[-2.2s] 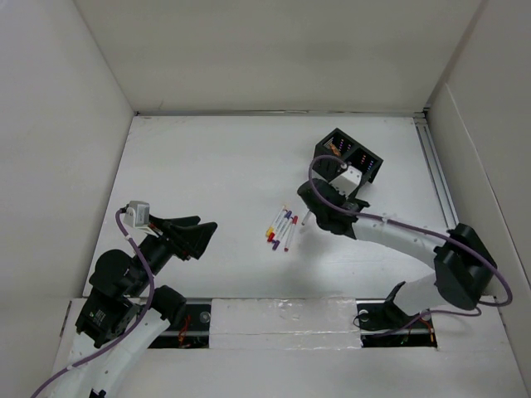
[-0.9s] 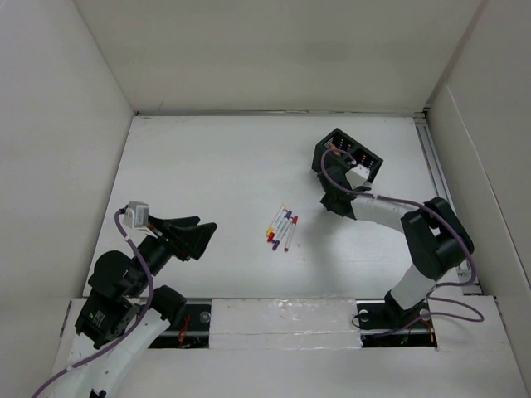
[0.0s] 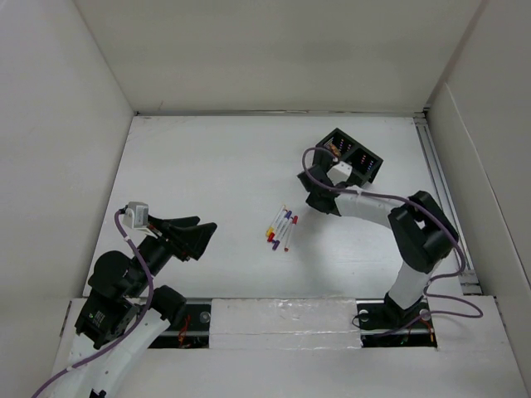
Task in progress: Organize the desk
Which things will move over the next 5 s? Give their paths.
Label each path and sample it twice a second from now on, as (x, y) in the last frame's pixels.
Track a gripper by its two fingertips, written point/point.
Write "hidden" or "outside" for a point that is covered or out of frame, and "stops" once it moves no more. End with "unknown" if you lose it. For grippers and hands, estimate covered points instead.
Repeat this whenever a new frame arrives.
black-capped marker: hidden hidden hidden hidden hidden (300, 226) (304, 227) (304, 227) (303, 226) (311, 230) (340, 188)
right gripper: (313, 187)/(318, 187) (319, 186)/(324, 186) (319, 188)/(324, 189) (315, 190)/(320, 191) (306, 206)/(312, 208) (297, 226)/(304, 228) (297, 227)/(308, 230) (300, 222)/(309, 224) (301, 220)/(307, 222) (310, 223)/(316, 225) (341, 182)/(345, 186)

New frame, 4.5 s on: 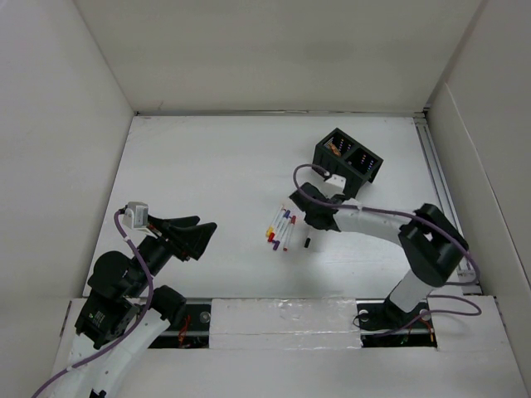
black-capped marker: (312, 231) (342, 185) hidden hidden hidden (366, 167) stops
right gripper: (310, 223)/(316, 225) (343, 180)/(347, 184) (356, 164)/(361, 167) (356, 158)/(362, 160) (330, 161)/(341, 164) (292, 219)/(302, 223) (284, 233)/(294, 236) (284, 232)/(293, 235) (286, 231)/(294, 234) stops

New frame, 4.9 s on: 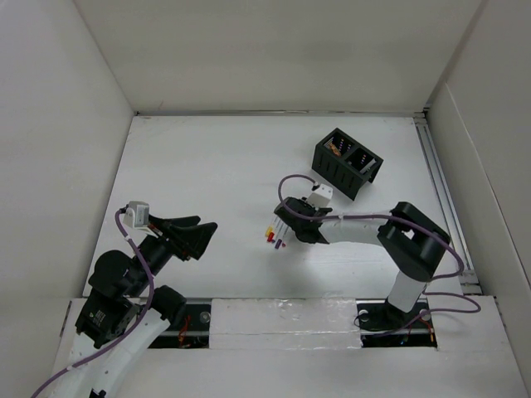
red-capped marker: (290, 229) (290, 229) (292, 230) (307, 219) (335, 192) (364, 165) (364, 160) (363, 163) hidden (365, 166) (365, 166)
right gripper: (288, 228)/(297, 231) (288, 225)/(297, 228) (289, 227)/(295, 230) (304, 216)/(310, 218) (334, 188)/(339, 191) (363, 161)/(368, 164) (363, 154)/(368, 157) (352, 156)/(359, 158) (329, 170)/(338, 174) (298, 206)/(308, 210) (284, 222)/(294, 226)

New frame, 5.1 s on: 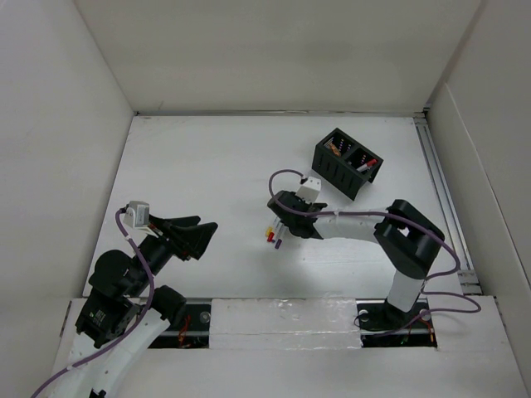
purple-capped marker: (284, 232) (284, 232) (287, 234) (291, 237) (297, 232) (322, 205) (352, 173) (363, 160) hidden hidden hidden
right gripper: (282, 226)/(292, 230) (282, 227)/(290, 231) (285, 229)/(292, 231) (289, 231)/(295, 232) (295, 226)/(301, 227) (320, 199)/(326, 202) (351, 169)/(356, 172) (358, 156)/(364, 160) (348, 157)/(356, 161) (332, 166)/(341, 170) (305, 195)/(314, 199)

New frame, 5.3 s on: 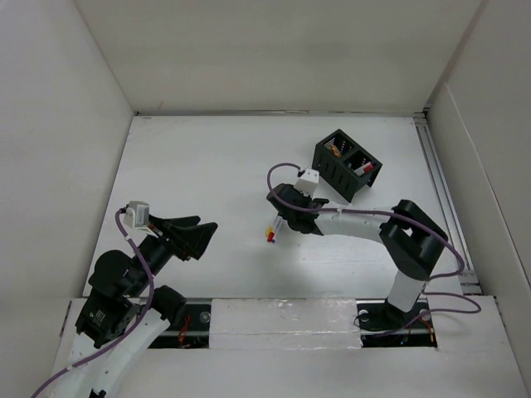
blue-capped marker: (280, 226) (280, 226) (285, 226) (284, 226) (295, 232) (333, 188) (366, 160) hidden hidden (360, 166) (360, 166)
right gripper: (282, 220)/(291, 224) (279, 222)/(288, 226) (282, 225)/(288, 226) (281, 225)/(287, 226) (293, 226)/(298, 228) (333, 182)/(338, 185) (365, 155)/(370, 159) (356, 158)/(362, 161) (334, 167)/(344, 171) (299, 199)/(309, 203) (272, 227)/(282, 231)

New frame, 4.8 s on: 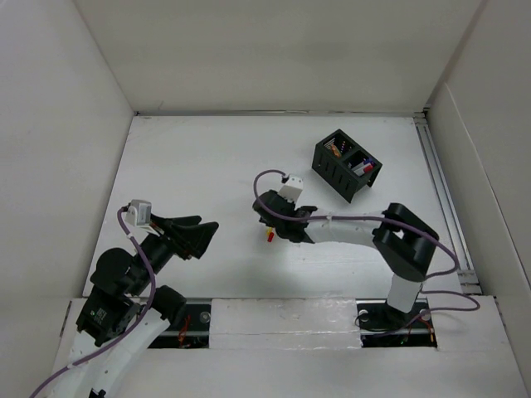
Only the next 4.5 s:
red-capped marker: (276, 226) (276, 226) (277, 225) (280, 226) (284, 227) (300, 214) (333, 185) hidden hidden hidden
right gripper: (272, 226)/(282, 230) (271, 229)/(281, 233) (273, 226)/(281, 229) (277, 225)/(284, 228) (282, 226)/(288, 228) (298, 211)/(304, 213) (333, 182)/(338, 185) (357, 154)/(362, 157) (358, 156)/(363, 159) (349, 157)/(357, 160)

